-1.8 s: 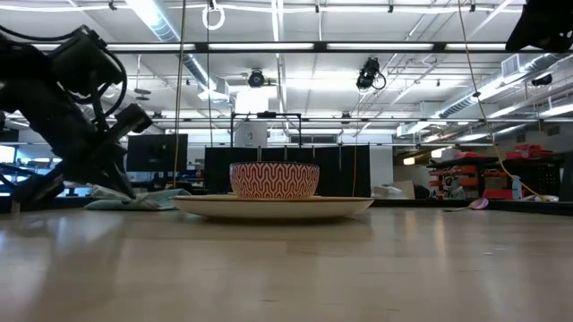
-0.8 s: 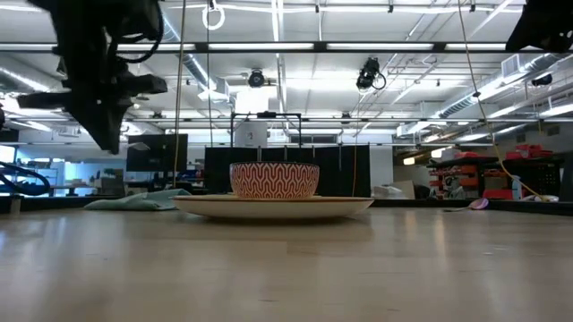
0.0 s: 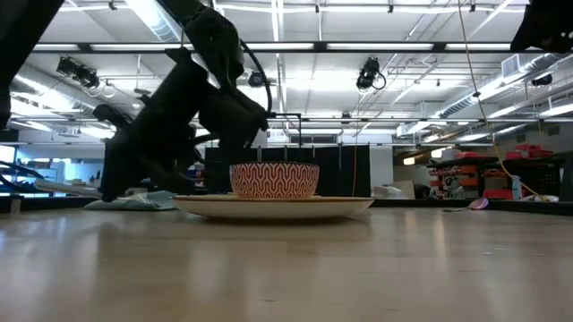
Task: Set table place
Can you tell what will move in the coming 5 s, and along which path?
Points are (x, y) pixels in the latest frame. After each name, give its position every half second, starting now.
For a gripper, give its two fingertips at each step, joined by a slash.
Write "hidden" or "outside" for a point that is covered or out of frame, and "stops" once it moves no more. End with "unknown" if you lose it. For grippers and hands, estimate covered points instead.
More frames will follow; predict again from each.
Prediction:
white-handled fork: (90, 191) (112, 201) (127, 208) (131, 207) (134, 201) (140, 211) (140, 211) (140, 211) (140, 211) (152, 167) (161, 96)
robot's left gripper: (104, 197)/(104, 197) (127, 205)/(128, 205) (134, 209)/(135, 210) (133, 209)/(138, 212) (144, 190)/(150, 193) (153, 175)/(157, 177) (135, 175)/(153, 182) (108, 209)/(133, 215) (108, 222)/(121, 225) (134, 178)/(138, 178) (147, 86)/(151, 84)

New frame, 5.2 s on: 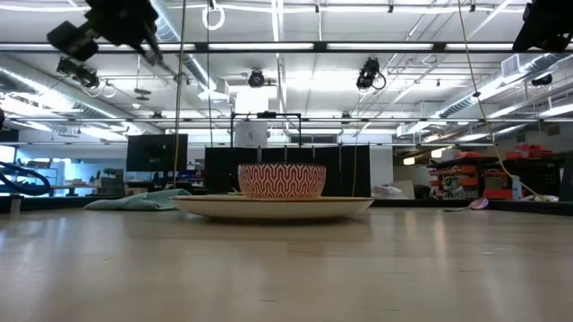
white-handled fork: (164, 67) (155, 44) (146, 22) (139, 50) (134, 113) (125, 169) (113, 190) (109, 200) (102, 214) stops
robot's left gripper: (154, 62)/(158, 60) (160, 4)/outside (140, 1)/outside (159, 54)/(159, 50) (128, 136)/(131, 132) (115, 164)/(118, 160) (98, 186)/(105, 181) (90, 194)/(108, 179) (138, 143)/(146, 131) (145, 107)/(145, 107) (126, 143)/(127, 143)

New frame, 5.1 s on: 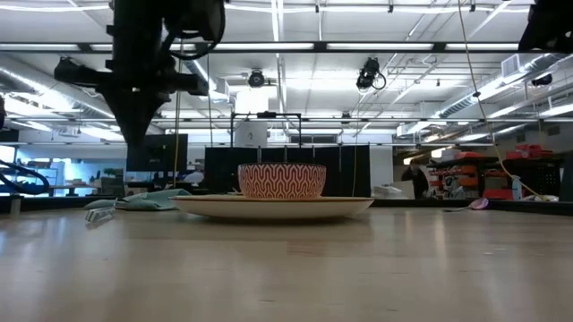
white-handled fork: (102, 214) (102, 214) (102, 214) (102, 214) (102, 214) (102, 214) (102, 214) (93, 213) (97, 213) (108, 213) (120, 213)
robot's left gripper: (130, 145)/(134, 146) (121, 149)/(132, 151) (112, 148)/(120, 149) (129, 163)/(139, 164) (108, 173)/(123, 177) (105, 179)/(122, 183) (102, 188)/(120, 193) (86, 213)/(105, 218) (91, 214)/(106, 217) (104, 217)/(108, 217) (108, 218)/(110, 218)

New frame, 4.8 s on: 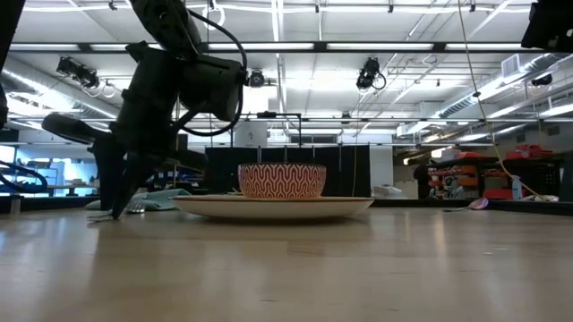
white-handled fork: (118, 213) (123, 213) (127, 213) (130, 212) (133, 212) (133, 212) (148, 211) stops
robot's left gripper: (107, 217)/(111, 218) (111, 218)/(115, 218) (122, 217)/(126, 218) (120, 217)/(127, 219) (114, 216)/(129, 220) (110, 216)/(130, 220) (130, 205)/(151, 208) (124, 171)/(147, 173) (133, 178)/(156, 178) (127, 197)/(150, 199) (149, 203)/(151, 203)

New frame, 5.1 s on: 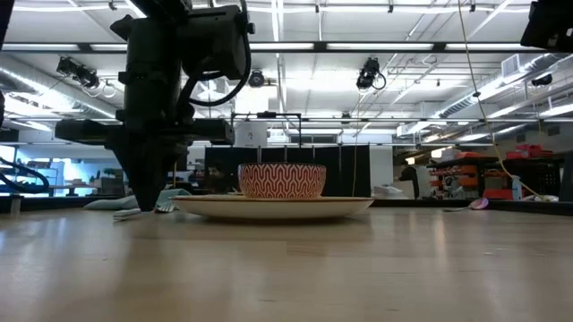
robot's left gripper: (148, 210)/(149, 210) (124, 218)/(127, 218) (123, 218)/(128, 218) (139, 152)/(144, 151) (208, 25)/(210, 23) outside outside outside outside outside outside
robot's right gripper: (527, 45)/(526, 47) (526, 45)/(526, 47) (526, 45)/(526, 47) (526, 45)/(526, 46) (526, 45)/(526, 46) (517, 28)/(517, 30) (519, 27)/(519, 29) (467, 29)/(468, 30) (452, 23)/(453, 24) (448, 15)/(448, 16) outside

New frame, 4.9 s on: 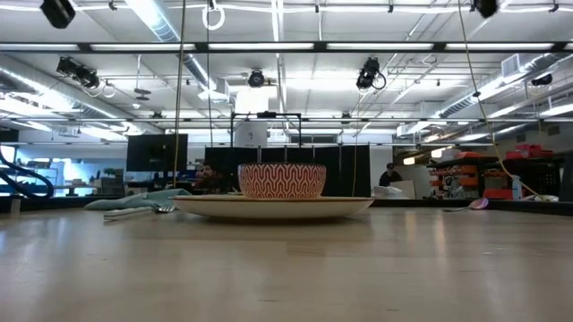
robot's right gripper: outside (375, 47)/(376, 48) (370, 102)/(371, 104) (413, 146)/(426, 151) (423, 159)/(437, 162) (436, 184)/(451, 185) (446, 203)/(461, 205) (448, 204)/(462, 206) (452, 207)/(465, 209) (451, 211)/(461, 213) (444, 211)/(445, 211)

